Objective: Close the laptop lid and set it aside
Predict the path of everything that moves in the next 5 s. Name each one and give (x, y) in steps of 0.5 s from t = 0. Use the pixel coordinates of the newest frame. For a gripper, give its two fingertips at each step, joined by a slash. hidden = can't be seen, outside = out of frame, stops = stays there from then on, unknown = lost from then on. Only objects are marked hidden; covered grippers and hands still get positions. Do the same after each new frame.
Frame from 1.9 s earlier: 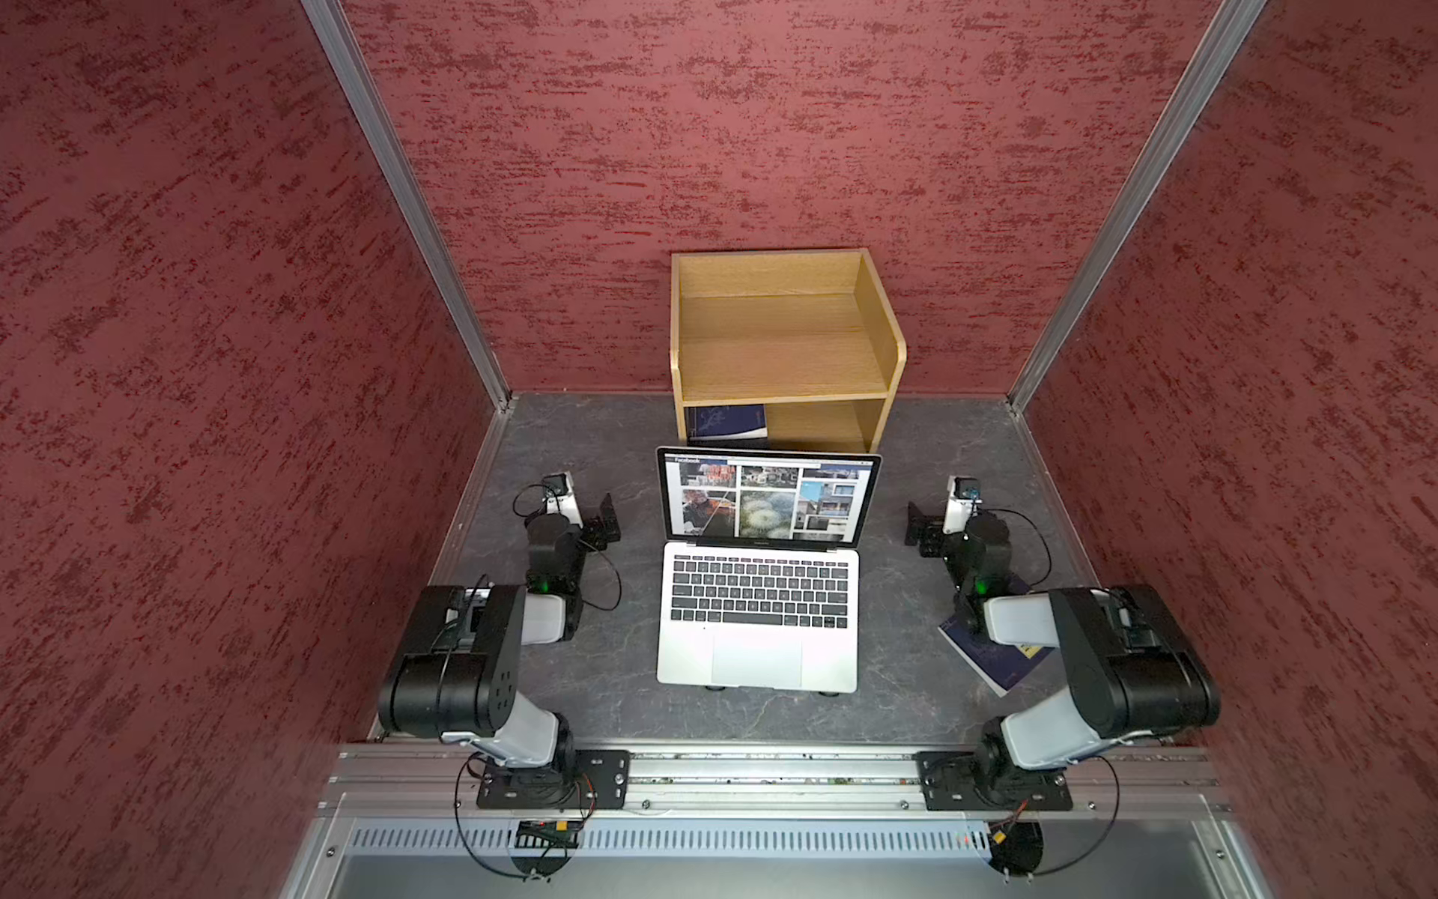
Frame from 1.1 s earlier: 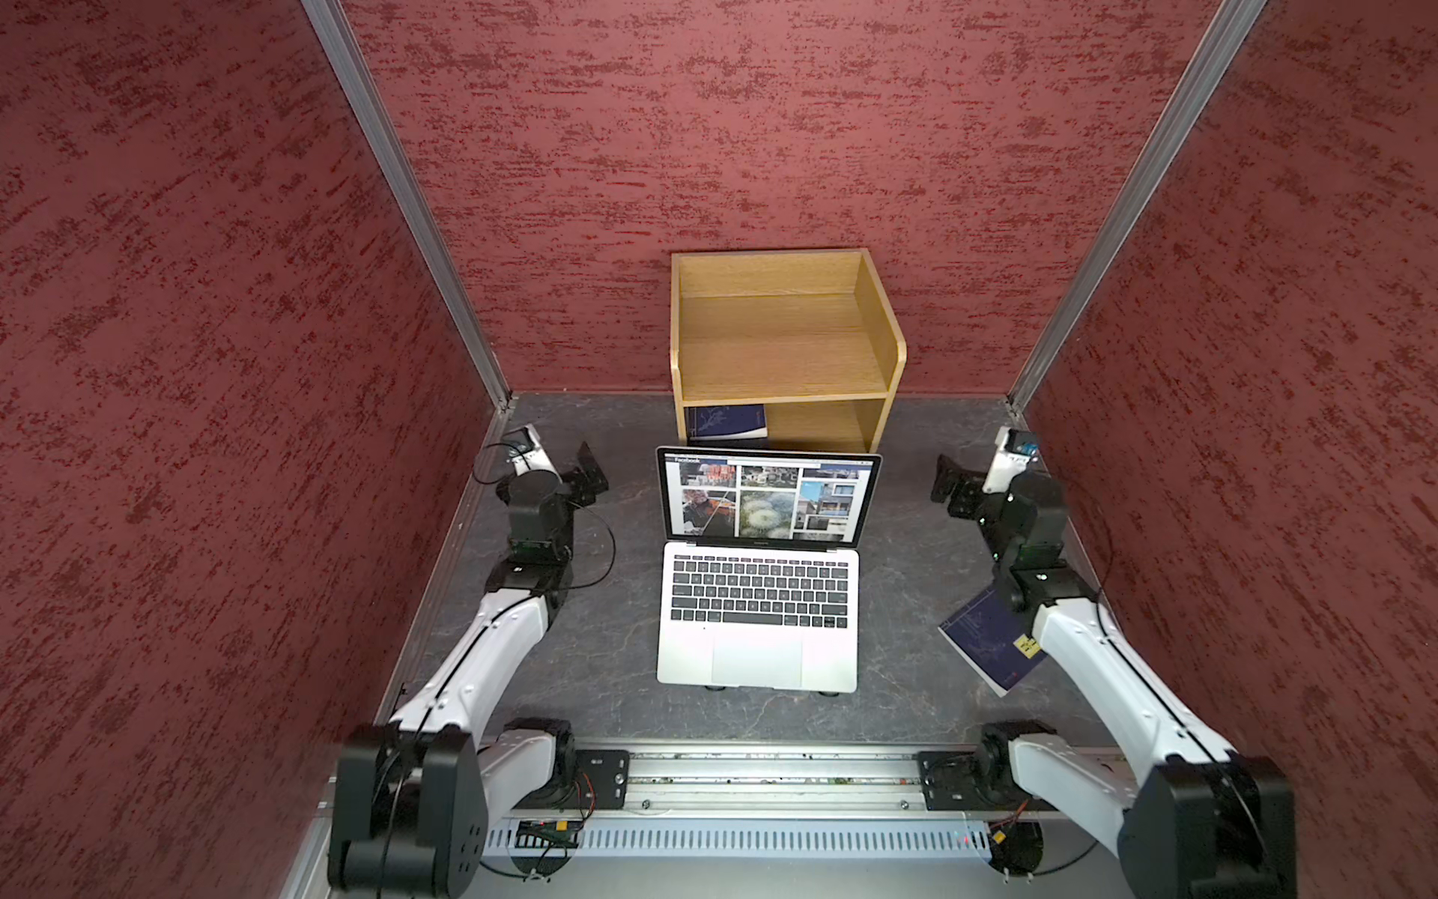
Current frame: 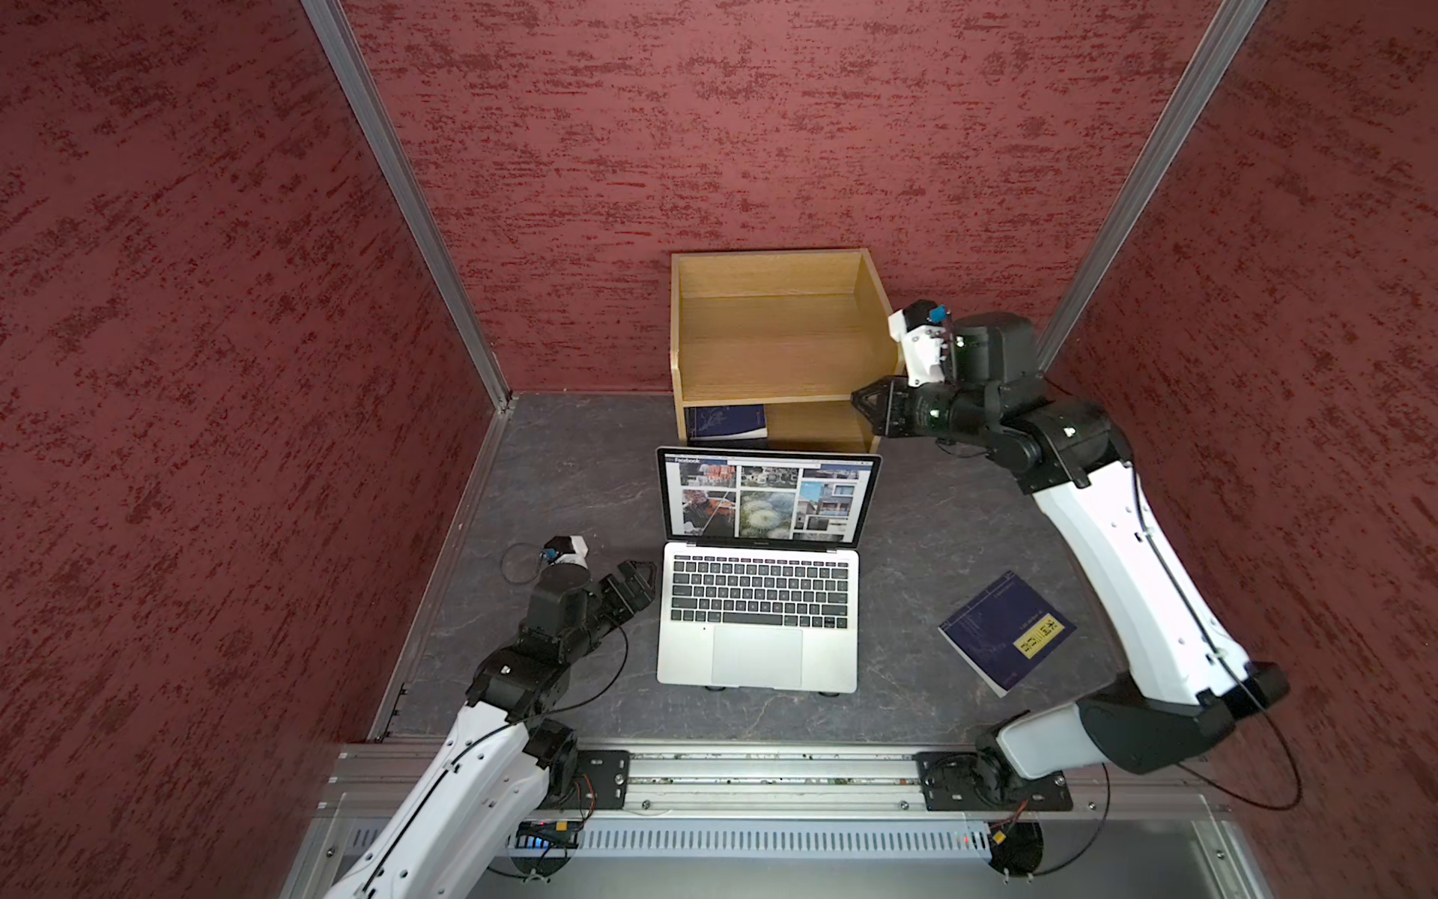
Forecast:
silver laptop: (764, 564) (764, 564) (764, 565) (762, 571) (762, 582) (760, 597) (759, 611) stops
robot's left gripper: (614, 594)/(654, 566) (635, 626)/(675, 601) (643, 628)/(679, 608) (647, 624)/(678, 608) (637, 626)/(670, 605) (589, 629)/(625, 596) (582, 621)/(619, 589) (596, 633)/(636, 600) (619, 633)/(660, 604) (642, 631)/(675, 603) (662, 625)/(691, 601)
robot's right gripper: (855, 397)/(860, 396) (798, 428)/(800, 427) (784, 442)/(786, 441) (774, 467)/(776, 466) (780, 504)/(782, 504) (773, 573)/(774, 573) (770, 616)/(771, 615) (775, 639)/(777, 639) (797, 623)/(825, 617) (849, 628)/(885, 635) (842, 619)/(861, 628)

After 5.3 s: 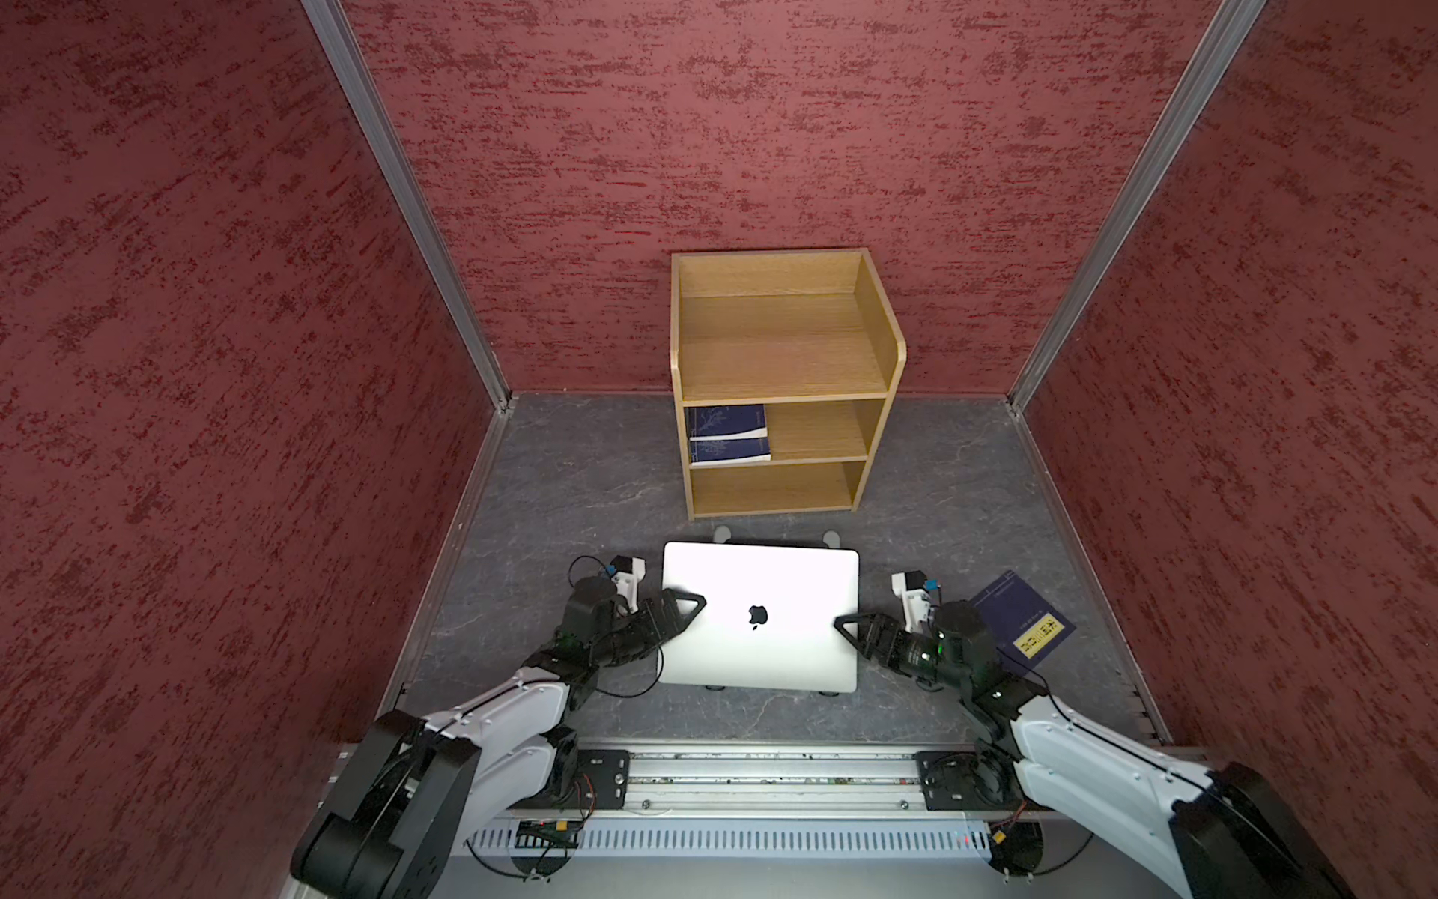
silver laptop: (759, 616) (766, 607) (766, 605) (767, 601) (769, 588) (773, 575) (779, 568) (785, 564) (792, 563) (818, 553) (851, 493)
robot's left gripper: (676, 622)/(704, 602) (694, 614)/(716, 601) (687, 603)/(707, 593) (688, 605)/(703, 597) (684, 589)/(697, 581) (687, 568)/(697, 562) (691, 556)/(700, 551) (698, 551)/(707, 546) (692, 536)/(704, 531) (657, 518)/(689, 507) (612, 503)/(652, 490)
robot's right gripper: (835, 622)/(854, 632) (825, 615)/(838, 623) (837, 603)/(847, 608) (838, 602)/(847, 607) (848, 582)/(852, 586) (857, 571)/(859, 576) (863, 569)/(864, 574) (865, 566)/(865, 572) (875, 560)/(874, 564) (897, 560)/(895, 563) (947, 520)/(945, 524)

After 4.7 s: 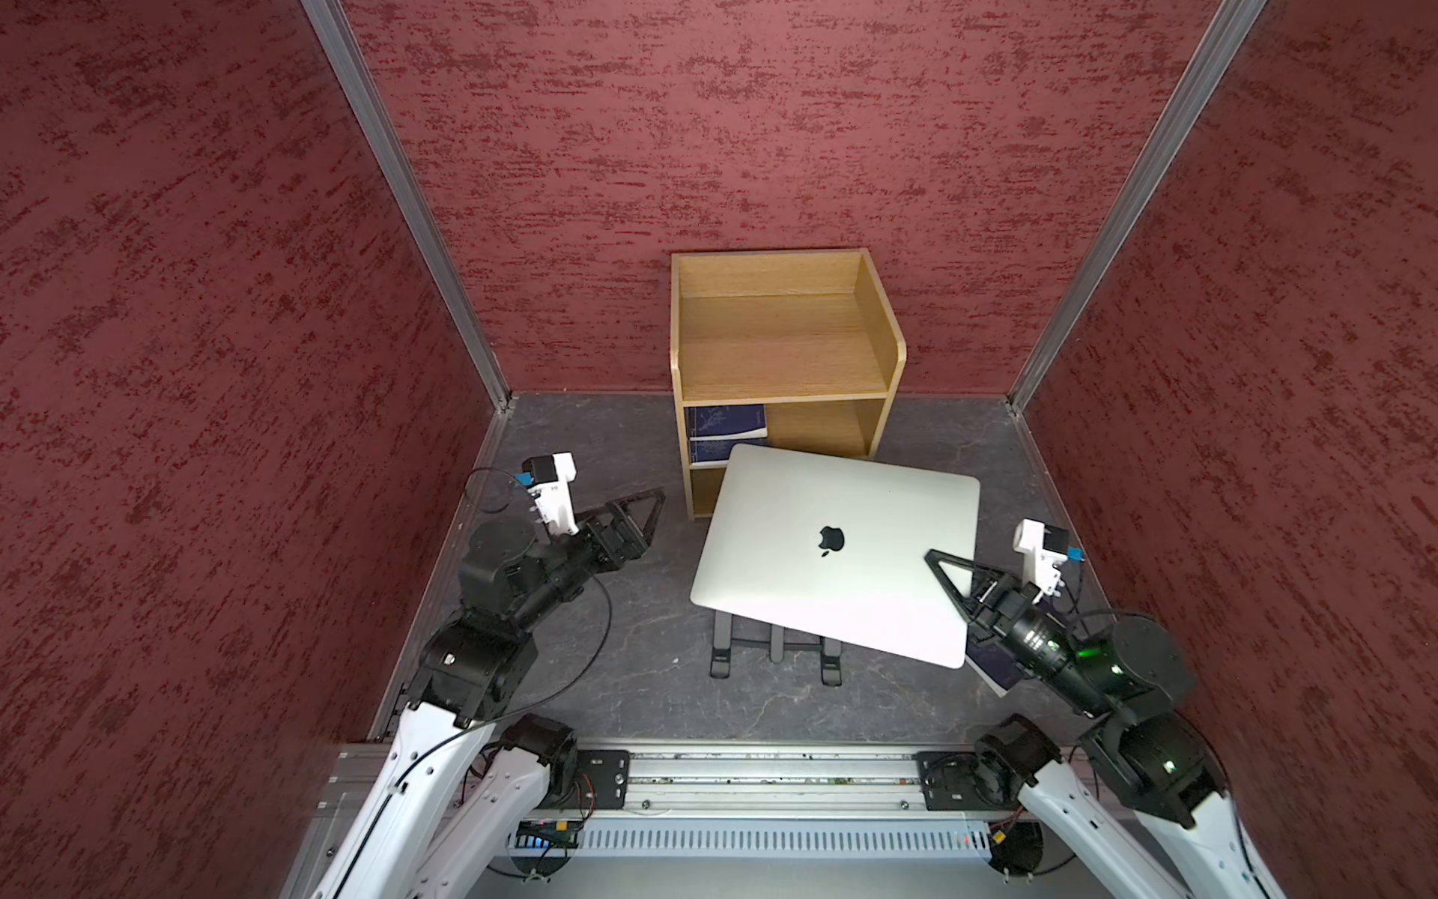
silver laptop: (834, 546) (863, 458) (861, 386) (820, 333) (811, 337) (804, 333) (795, 344) (777, 344) stops
robot's right gripper: (926, 555)/(924, 558) (945, 486)/(944, 491) (931, 416)/(930, 422) (884, 367)/(884, 374) (851, 369)/(854, 376) (829, 367)/(831, 375) (819, 381)/(819, 390) (791, 376)/(791, 389) (773, 380)/(776, 403) (773, 372)/(783, 417) (791, 383)/(805, 433)

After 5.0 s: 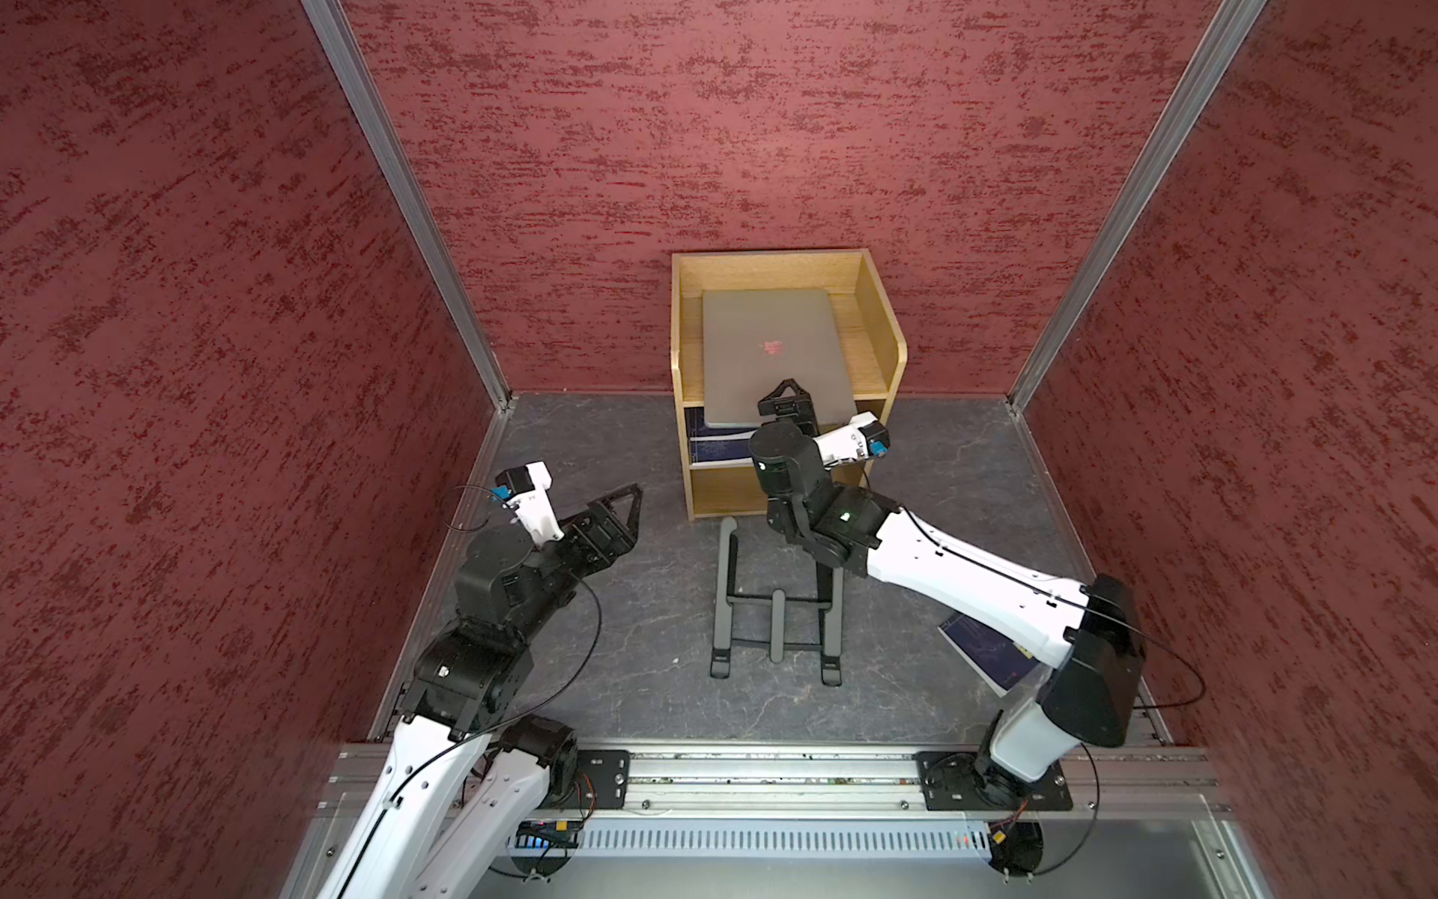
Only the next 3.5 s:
robot's left gripper: (598, 510)/(638, 489) (597, 503)/(642, 480) (576, 489)/(630, 468) (541, 505)/(597, 483) (539, 519)/(594, 504) (559, 510)/(612, 504) stops
robot's right gripper: (791, 383)/(805, 433) (836, 459)/(862, 504) (954, 507)/(1008, 540) (974, 495)/(1035, 519) (958, 498)/(1014, 514) (947, 497)/(1004, 508) (920, 507)/(972, 511) (919, 502)/(971, 506)

